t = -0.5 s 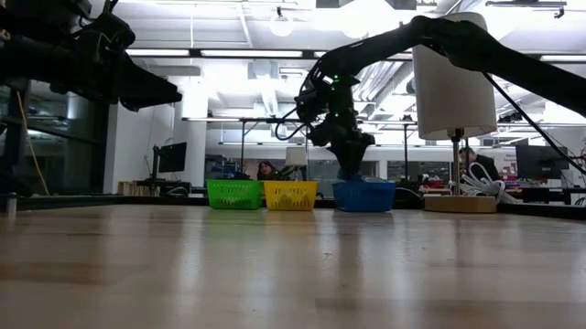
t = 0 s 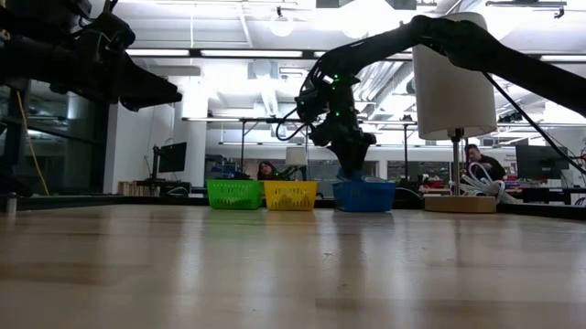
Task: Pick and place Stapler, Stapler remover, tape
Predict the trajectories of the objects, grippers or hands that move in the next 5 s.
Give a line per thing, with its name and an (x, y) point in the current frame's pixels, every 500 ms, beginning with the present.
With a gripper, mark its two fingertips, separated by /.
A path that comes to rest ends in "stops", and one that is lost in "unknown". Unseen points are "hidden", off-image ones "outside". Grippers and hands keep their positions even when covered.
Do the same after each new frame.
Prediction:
robot's right gripper: (356, 177)/(362, 176) (355, 176)/(359, 176) (353, 175)/(355, 174) (351, 175)/(352, 174) (352, 175)/(352, 174) (353, 175)/(353, 175) (353, 176)/(353, 176) (346, 177)/(346, 177) (348, 179)/(348, 179) (352, 185)/(352, 185) (345, 148)/(345, 148)

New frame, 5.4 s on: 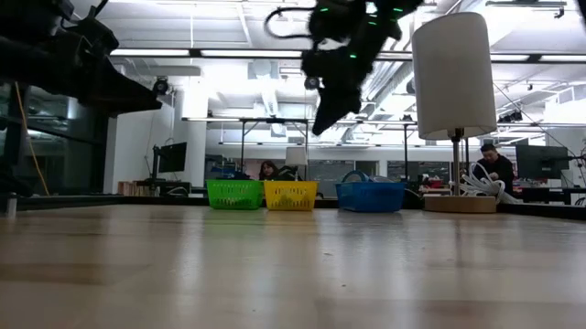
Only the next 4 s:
robot's right gripper: (314, 133)/(314, 133) (346, 116)/(346, 116) (410, 86)/(410, 86) (435, 89)/(435, 89) (445, 113)/(445, 113) (451, 120)/(451, 120) stops

